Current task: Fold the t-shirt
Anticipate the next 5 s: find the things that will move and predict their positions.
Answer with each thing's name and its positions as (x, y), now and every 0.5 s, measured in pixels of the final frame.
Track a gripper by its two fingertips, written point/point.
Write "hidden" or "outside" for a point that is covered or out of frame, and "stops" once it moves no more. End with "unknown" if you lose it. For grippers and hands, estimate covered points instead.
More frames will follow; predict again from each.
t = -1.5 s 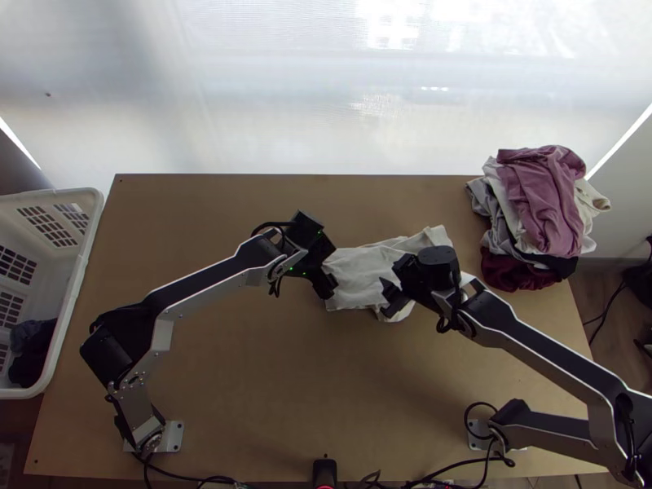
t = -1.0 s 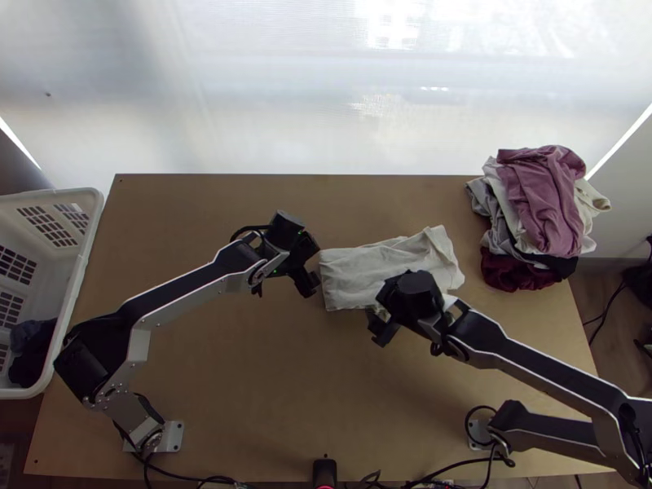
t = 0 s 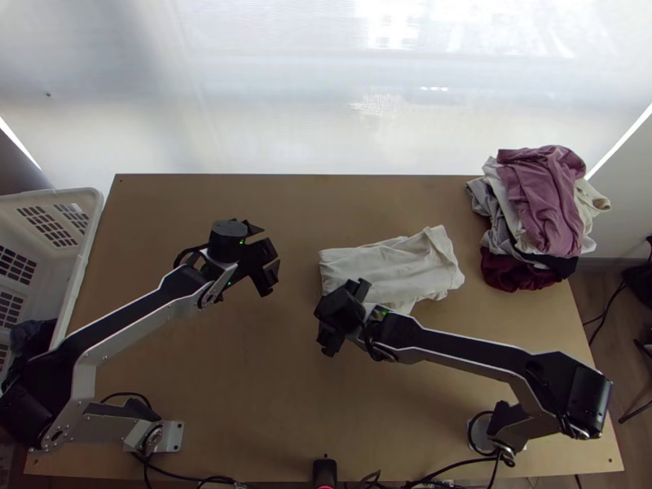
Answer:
white t-shirt: (392, 273) (394, 272) (396, 271) (412, 280) (437, 295) (447, 297) (457, 299) (464, 301) stops
robot's left gripper: (263, 230)/(278, 262) (247, 230)/(265, 261) (242, 226)/(260, 258) (240, 225)/(258, 256) (246, 225)/(263, 256) (251, 227)/(268, 258) (251, 230)/(267, 262) (249, 229)/(265, 262) (245, 229)/(261, 262) (242, 230)/(258, 263) (239, 230)/(256, 262)
robot's right gripper: (319, 321)/(335, 289) (315, 300)/(335, 272) (334, 291)/(348, 273) (357, 300)/(361, 295) (399, 341)/(401, 334) (434, 351)/(440, 332) (429, 363)/(443, 327) (411, 376)/(425, 339) (412, 360)/(427, 325) (422, 342)/(433, 321) (429, 333)/(431, 329)

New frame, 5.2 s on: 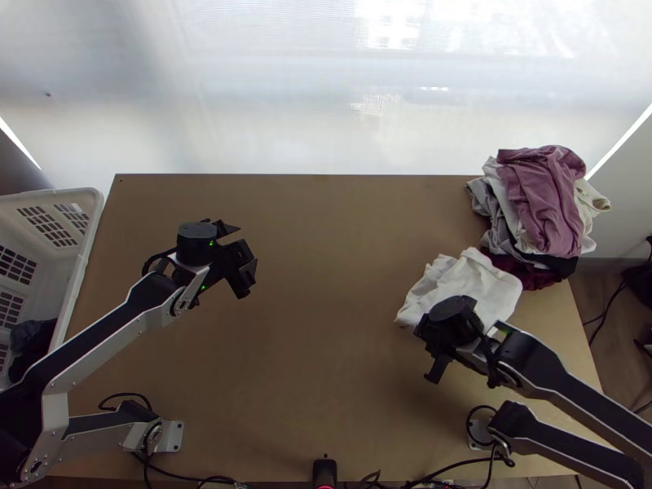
white t-shirt: (461, 294) (455, 284) (450, 274) (445, 264) (470, 227) (472, 171) (506, 158) (518, 176) (523, 203) (529, 229) (528, 231)
robot's left gripper: (239, 229)/(256, 261) (238, 222)/(255, 254) (235, 212)/(254, 245) (233, 208)/(253, 241) (231, 206)/(251, 238) (230, 202)/(251, 234) (227, 202)/(248, 233) (227, 205)/(248, 237) (233, 207)/(253, 239) stops
robot's right gripper: (425, 331)/(427, 327) (432, 316)/(434, 311) (443, 271)/(446, 266) (457, 236)/(459, 231) (483, 193)/(486, 188) (497, 131)/(500, 127) (536, 114)/(540, 111) (617, 160)/(622, 159) (589, 250)/(593, 250) (558, 279)/(564, 280) (552, 268)/(590, 270)

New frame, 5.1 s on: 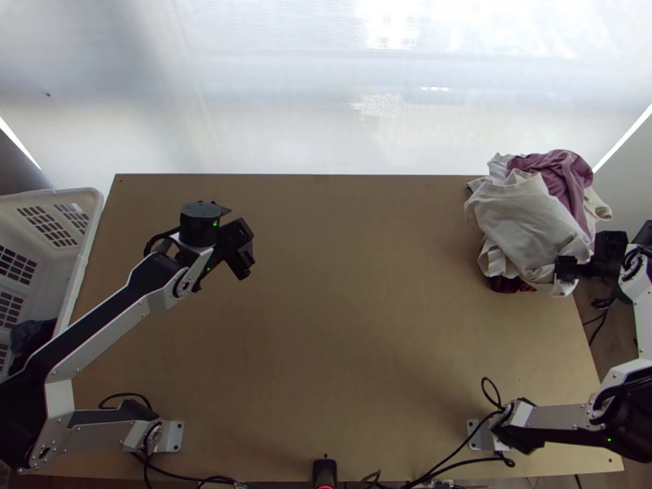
white t-shirt: (528, 230) (514, 244) (500, 257) (486, 271) (480, 278) (475, 284) stops
robot's left gripper: (230, 210)/(250, 242) (226, 212)/(248, 244) (210, 210)/(239, 241) (185, 212)/(220, 241) (113, 236)/(164, 250) (82, 274)/(136, 277) (86, 283)/(137, 283) (114, 288)/(159, 293) (139, 295)/(179, 305) (153, 298)/(191, 311) (155, 299)/(193, 313)
robot's right gripper: (558, 262)/(598, 263) (574, 262)/(623, 258) (549, 259)/(601, 247) (540, 262)/(595, 248) (548, 267)/(606, 262) (532, 282)/(585, 280) (521, 291)/(571, 287) (503, 301)/(548, 293) (482, 316)/(521, 302) (473, 335)/(506, 314) (473, 337)/(505, 315)

